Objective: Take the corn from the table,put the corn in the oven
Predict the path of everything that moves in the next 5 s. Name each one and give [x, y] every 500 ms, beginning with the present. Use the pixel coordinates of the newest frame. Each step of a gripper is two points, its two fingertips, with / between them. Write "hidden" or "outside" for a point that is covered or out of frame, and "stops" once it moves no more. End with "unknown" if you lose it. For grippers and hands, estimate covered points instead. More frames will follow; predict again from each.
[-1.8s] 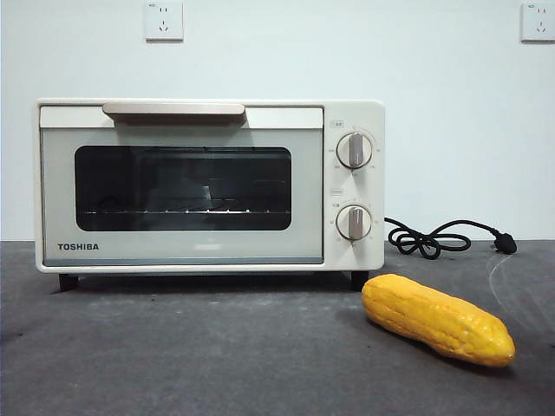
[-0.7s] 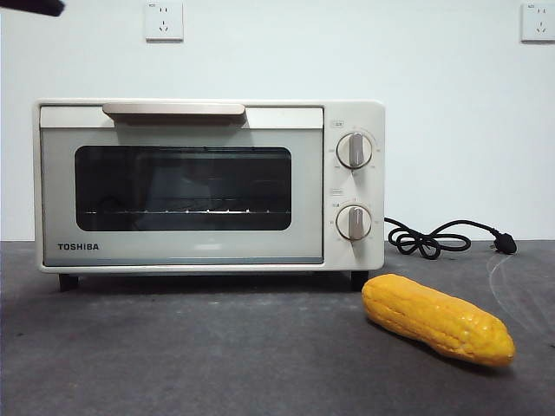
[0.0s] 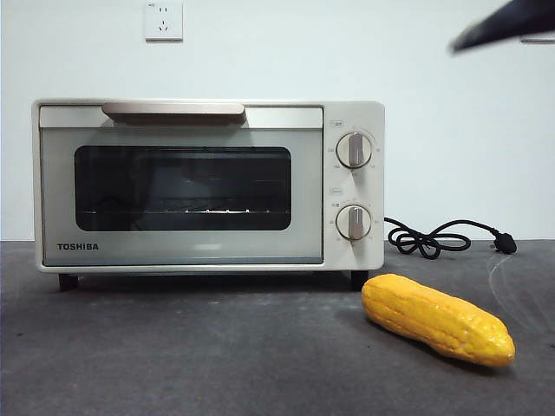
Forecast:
yellow corn cob: [437, 320] [437, 320] [437, 320] [437, 320] [450, 307] [364, 138] [386, 18] [419, 6] [431, 2] [431, 2] hidden
oven door with glass window: [182, 185] [182, 185] [182, 185] [182, 185] [182, 185] [182, 185] [182, 185] [182, 185] [180, 184] [174, 199] [170, 250]
left gripper: outside outside outside outside outside [138, 3]/[141, 1] [166, 63]/[170, 59] [170, 95]/[176, 92] [168, 107]/[174, 103] [116, 155]/[125, 151] [91, 114]/[102, 110]
right gripper: [451, 49]/[456, 47] [378, 180]/[450, 191] [369, 272]/[458, 274] [396, 326]/[460, 309] [417, 322]/[461, 300] [332, 146]/[375, 126] [348, 15]/[386, 0] outside outside outside outside

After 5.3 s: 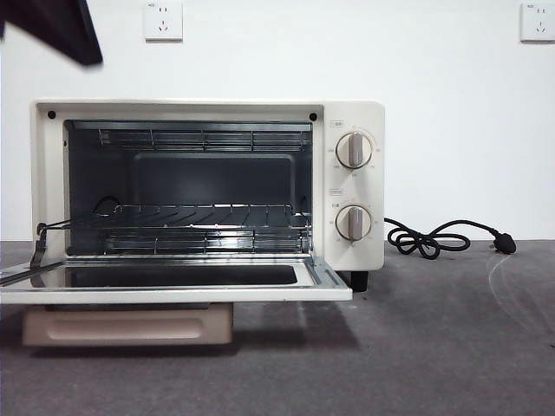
yellow corn cob: hidden hidden [149, 74] [147, 141] [162, 167] [172, 188] [174, 199] stops
left gripper: [88, 66]/[100, 62] outside outside outside outside outside outside outside outside outside [43, 36]/[48, 30]
right gripper: outside outside [120, 77]/[164, 69] [132, 159]/[156, 136] [155, 186]/[163, 158] [168, 203]/[170, 176] [163, 208]/[141, 180] [148, 189]/[105, 158] [160, 93]/[191, 59] [278, 30]/[285, 27] outside

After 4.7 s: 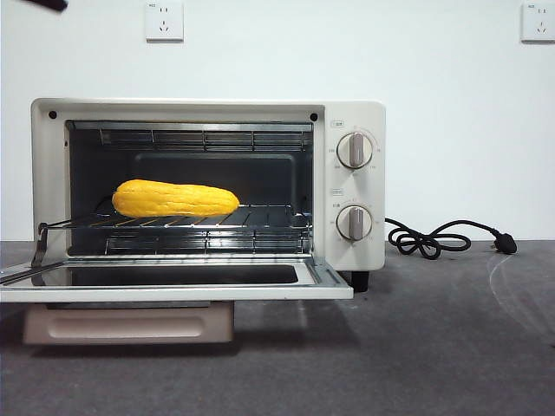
yellow corn cob: [174, 199] [174, 199] [174, 199] [174, 199] [174, 199] [176, 195] [182, 191] [187, 193] stops
oven door with glass window: [169, 284] [169, 284] [169, 284] [169, 284] [169, 284] [171, 265] [177, 218] [183, 185] stops
left gripper: [62, 10]/[66, 4] [26, 59]/[33, 52] outside outside outside [2, 166]/[7, 156] outside [10, 25]/[11, 20] outside outside outside

